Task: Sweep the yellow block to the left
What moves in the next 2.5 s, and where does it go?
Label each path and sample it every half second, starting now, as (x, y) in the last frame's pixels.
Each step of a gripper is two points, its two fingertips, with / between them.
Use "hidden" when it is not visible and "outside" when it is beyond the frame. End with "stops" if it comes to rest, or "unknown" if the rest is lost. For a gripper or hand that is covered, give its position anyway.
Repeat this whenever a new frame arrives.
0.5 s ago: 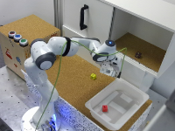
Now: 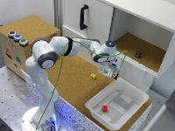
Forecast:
robot gripper: (105, 74)/(106, 74) (103, 74)/(104, 75) (100, 75)/(101, 76) (97, 78)/(98, 78) (94, 77)/(96, 78) (92, 75)/(94, 76)

